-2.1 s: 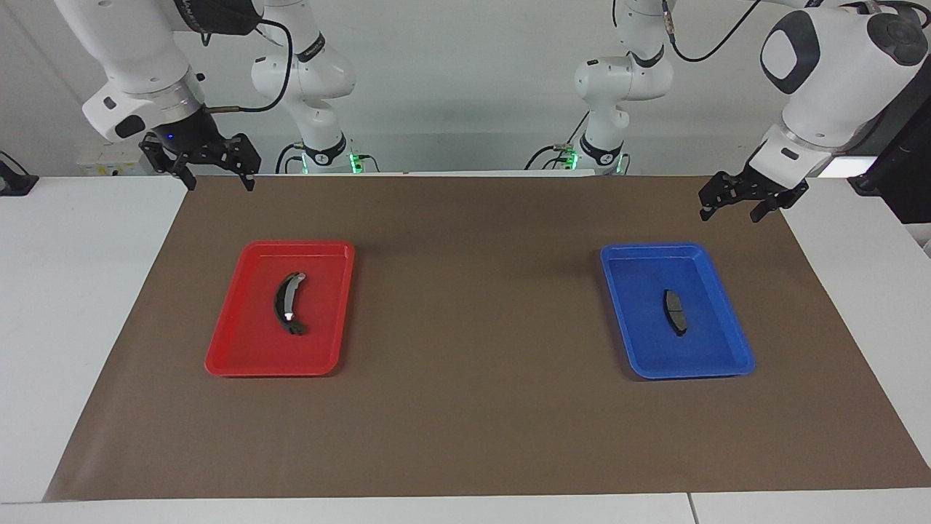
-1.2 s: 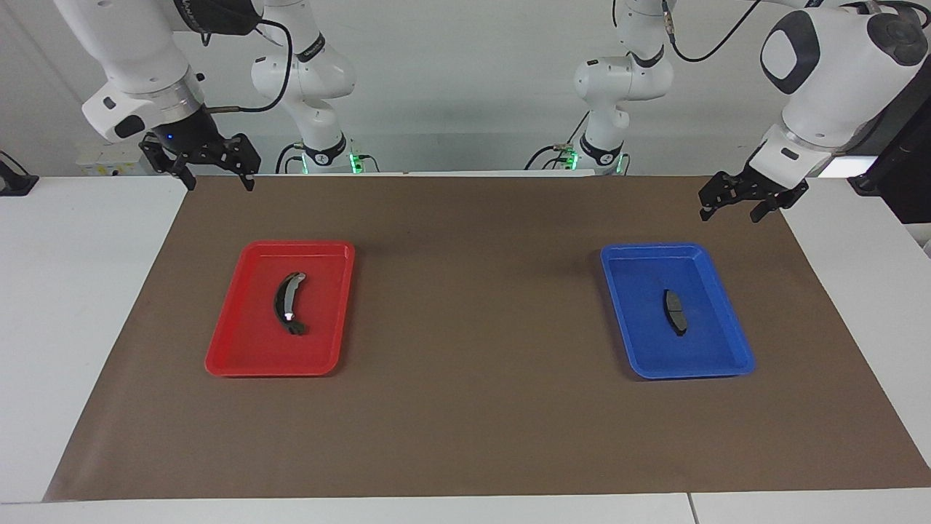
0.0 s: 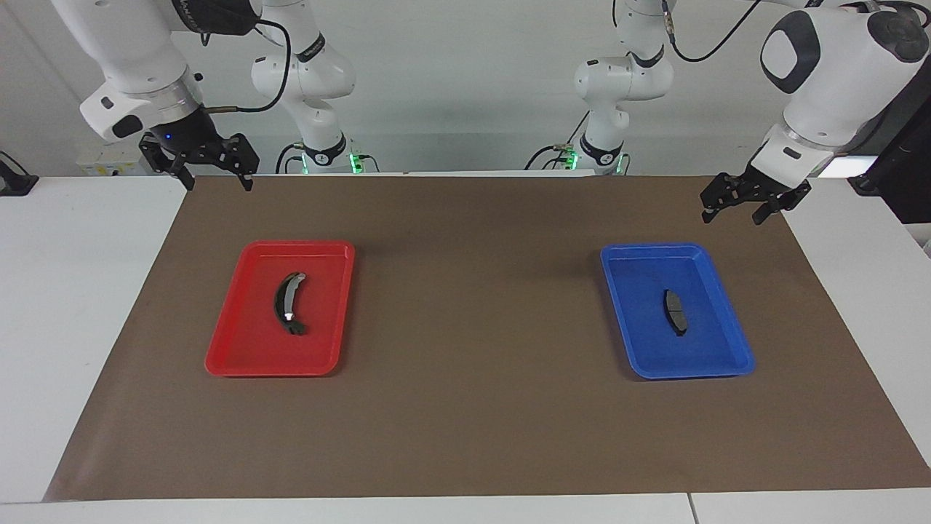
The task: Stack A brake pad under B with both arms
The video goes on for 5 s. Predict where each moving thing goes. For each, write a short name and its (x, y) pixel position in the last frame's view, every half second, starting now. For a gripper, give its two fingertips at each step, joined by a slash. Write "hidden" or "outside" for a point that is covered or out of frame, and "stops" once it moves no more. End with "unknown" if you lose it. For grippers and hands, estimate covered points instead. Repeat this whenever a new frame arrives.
curved brake shoe with grey strip: (289, 303) (289, 303) (289, 303) (289, 303) (289, 303) (289, 303) (289, 303) (290, 303) (294, 301) (309, 299) (368, 293)
small dark brake pad: (675, 311) (675, 311) (675, 311) (675, 311) (675, 311) (675, 311) (651, 308) (559, 301) (501, 301) (494, 301) (493, 301)
robot's left gripper: (711, 217)/(759, 218) (709, 230)/(756, 230) (684, 276)/(726, 276) (666, 306)/(705, 305) (659, 316)/(695, 315) (671, 314)/(686, 314) (663, 311)/(680, 312) (546, 297)/(563, 299) (490, 301)/(506, 302) (482, 300)/(513, 303) (545, 298)/(586, 299)
robot's right gripper: (192, 185)/(246, 186) (191, 185)/(246, 186) (191, 185)/(246, 186) (192, 185)/(246, 187) (207, 218)/(258, 218) (247, 285)/(291, 282) (264, 306)/(304, 301) (268, 308)/(303, 303) (276, 305)/(295, 302) (292, 301)/(311, 299) (357, 292)/(375, 293)

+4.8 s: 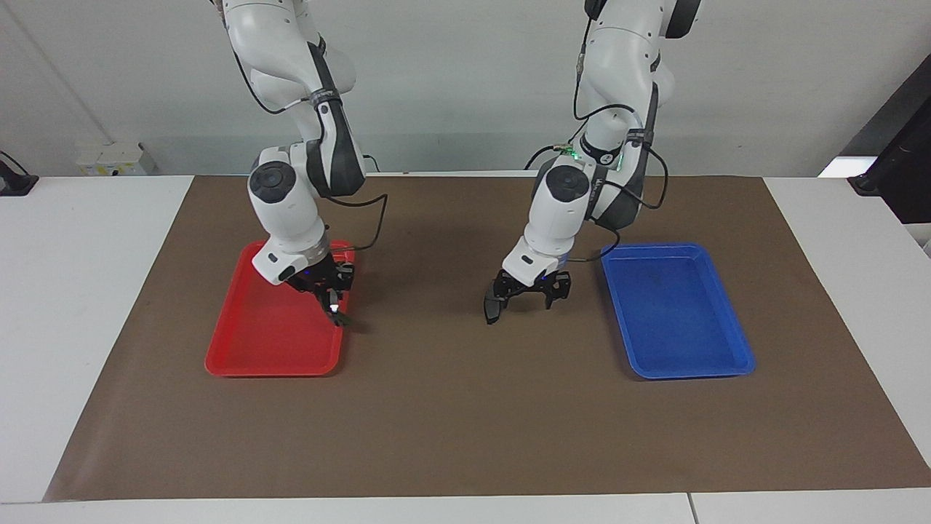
curved brake shoe with grey strip: (330, 295) (418, 290) (457, 293) (487, 295) stops
robot's left gripper: (507, 305)/(546, 305) (611, 286)/(655, 289) (699, 256)/(747, 262) (726, 220)/(775, 226) (724, 217)/(772, 221) (711, 213)/(759, 218) (712, 213)/(761, 217) stops
robot's right gripper: (320, 298)/(339, 297) (410, 286)/(427, 290) (458, 294)/(475, 297) (473, 295)/(490, 297) (474, 295)/(491, 297) (474, 296)/(491, 297) (467, 292)/(503, 295) (439, 290)/(479, 294) (320, 277)/(366, 285) (216, 227)/(266, 236) (195, 189)/(246, 196)

